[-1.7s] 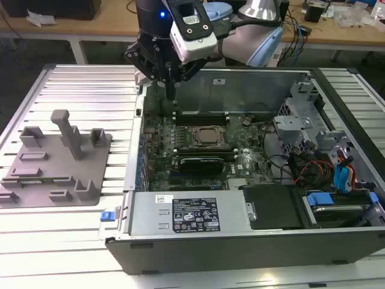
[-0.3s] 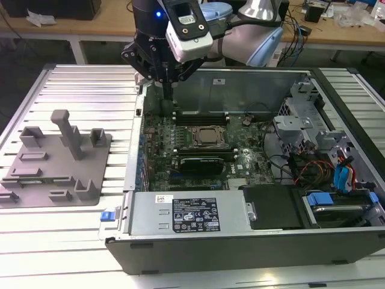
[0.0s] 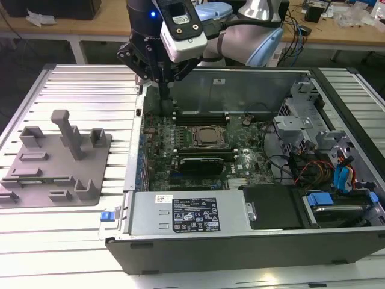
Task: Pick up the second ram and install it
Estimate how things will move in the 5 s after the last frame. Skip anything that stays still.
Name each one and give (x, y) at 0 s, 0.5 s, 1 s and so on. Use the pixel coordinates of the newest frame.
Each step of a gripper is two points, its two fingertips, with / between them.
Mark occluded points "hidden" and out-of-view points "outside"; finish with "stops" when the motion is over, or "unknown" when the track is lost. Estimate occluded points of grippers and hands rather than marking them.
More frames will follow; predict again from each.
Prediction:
gripper: (163, 106)/(163, 106) (160, 106)/(160, 106) (156, 106)/(156, 106) (153, 106)/(153, 106) (149, 106)/(149, 106) (143, 106)/(143, 106) (138, 106)/(138, 106) (132, 106)/(132, 106) (128, 106)/(128, 106) (122, 106)/(122, 106) (117, 106)/(117, 106)

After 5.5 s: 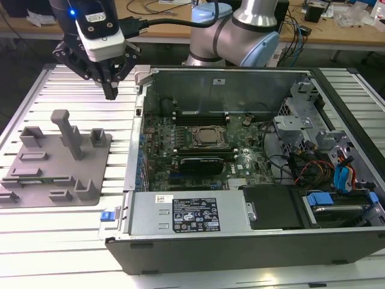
gripper: (112, 106)/(112, 106) (106, 106)/(106, 106) (97, 106)/(97, 106) (88, 106)/(88, 106) (79, 106)/(79, 106) (74, 106)/(74, 106) (67, 106)/(67, 106) (57, 106)/(57, 106) (51, 106)/(51, 106) (45, 106)/(45, 106) (38, 106)/(38, 106)

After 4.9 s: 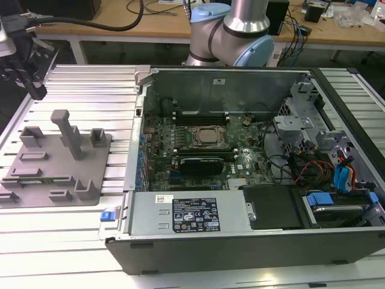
gripper: (39, 106)/(39, 106) (35, 107)/(35, 107) (31, 108)/(31, 108) (25, 109)/(25, 109) (23, 111)/(23, 111) (20, 116)/(20, 116) (18, 122)/(18, 122) (19, 129)/(19, 129) (16, 134)/(16, 134) (13, 142)/(13, 142) (12, 146)/(12, 146)

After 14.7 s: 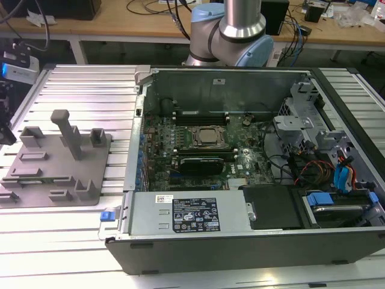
gripper: (7, 151)/(7, 151) (9, 154)/(9, 154) (11, 157)/(11, 157) (13, 161)/(13, 161) (16, 167)/(16, 167) (17, 170)/(17, 170) (20, 174)/(20, 174) (21, 178)/(21, 178) (22, 181)/(22, 181) (23, 183)/(23, 183) (24, 180)/(21, 185)

